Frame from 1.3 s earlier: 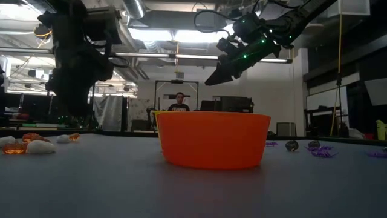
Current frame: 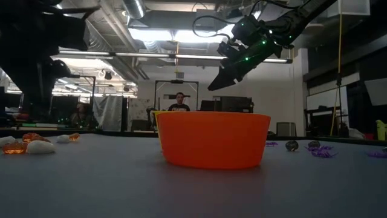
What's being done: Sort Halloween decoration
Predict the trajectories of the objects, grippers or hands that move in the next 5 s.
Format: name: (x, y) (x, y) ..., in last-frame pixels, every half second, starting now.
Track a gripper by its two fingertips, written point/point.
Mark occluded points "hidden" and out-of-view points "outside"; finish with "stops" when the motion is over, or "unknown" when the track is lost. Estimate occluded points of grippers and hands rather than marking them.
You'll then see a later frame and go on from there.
translucent orange pumpkin: (40, 141) (40, 141) (41, 141) (41, 141) (41, 141) (41, 141) (47, 141) (52, 140) stops
robot's left gripper: (46, 106)/(37, 102) (49, 122)/(37, 120) (42, 141)/(30, 142) (46, 147)/(34, 150) (45, 147)/(34, 150) (43, 148)/(36, 150) (69, 135)/(65, 136) (136, 109)/(136, 109) (178, 87)/(178, 86) (178, 98)/(178, 95) (111, 108)/(110, 102)

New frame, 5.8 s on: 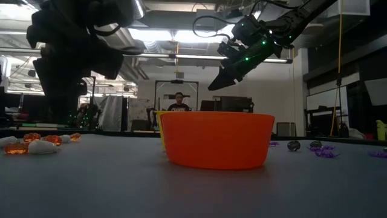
translucent orange pumpkin: (52, 140) (52, 140) (52, 140) (52, 140) (52, 141) (53, 141) (55, 142) (55, 142) (55, 142) (61, 142) (77, 142)
robot's left gripper: (62, 124)/(59, 118) (55, 129)/(49, 125) (62, 134)/(57, 132) (47, 145)/(40, 144) (55, 146)/(49, 144) (54, 148)/(50, 147) (56, 147)/(53, 147) (56, 147)/(53, 147) (56, 147)/(53, 147) (66, 146)/(63, 145) (86, 141)/(84, 140)

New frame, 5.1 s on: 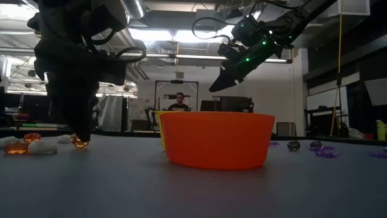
translucent orange pumpkin: (80, 142) (82, 142) (85, 140) (108, 125) (157, 92) hidden hidden hidden hidden hidden hidden
robot's left gripper: (87, 141)/(86, 140) (83, 141)/(83, 140) (84, 140)/(83, 140) (108, 124)/(108, 123) (170, 83)/(170, 83) (190, 82)/(190, 79) (189, 85)/(190, 80) (177, 89)/(176, 87) (169, 101)/(166, 98) (173, 99)/(170, 96) (173, 99)/(170, 97)
robot's right gripper: (210, 90)/(212, 91) (210, 90)/(212, 91) (210, 90)/(212, 91) (210, 90)/(212, 91) (210, 90)/(212, 91) (210, 90)/(212, 91) (211, 92)/(214, 93) (228, 90)/(230, 90) (262, 101)/(261, 101) (262, 99)/(261, 101) (276, 99)/(276, 103)

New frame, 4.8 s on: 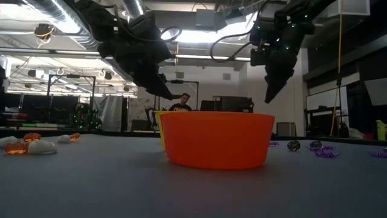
robot's right gripper: (267, 100)/(266, 102) (279, 99)/(277, 102) (280, 100)/(277, 102) (278, 99)/(275, 101) (273, 98)/(270, 100) (245, 86)/(244, 89) (243, 85)/(242, 88) (266, 96)/(263, 98) (300, 115)/(294, 120) (295, 128)/(286, 128) (297, 142)/(288, 141)

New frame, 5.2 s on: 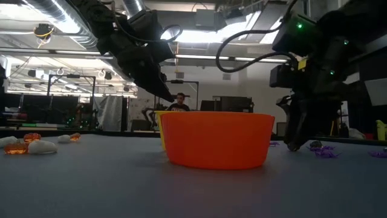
translucent black pumpkin: (293, 146) (293, 146) (292, 146) (290, 143) (284, 136) (262, 108) (237, 89) (234, 92) hidden hidden hidden
robot's right gripper: (295, 145)/(287, 144) (300, 151)/(291, 149) (296, 150)/(288, 148) (294, 149)/(289, 148) (291, 146)/(286, 145) (258, 109)/(255, 107) (235, 90)/(234, 88) (232, 94)/(231, 92) (238, 97)/(236, 92) (279, 89)/(273, 94) (312, 80)/(297, 87)

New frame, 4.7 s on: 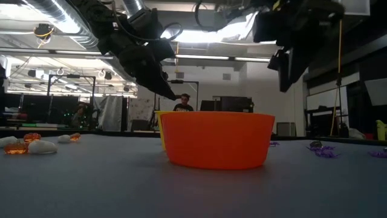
purple toy spider: (327, 154) (327, 154) (327, 154) (327, 154) (327, 154) (327, 154) (333, 155) (331, 151) (307, 128) (264, 88) (238, 64)
robot's right gripper: (294, 81)/(285, 90) (317, 78)/(299, 84) (335, 121)/(313, 121) (334, 149)/(312, 143) (337, 153)/(314, 148) (345, 165)/(320, 159) (339, 164)/(329, 162) (335, 157)/(328, 156) (310, 128)/(304, 127) (256, 74)/(251, 77) (242, 64)/(236, 66)

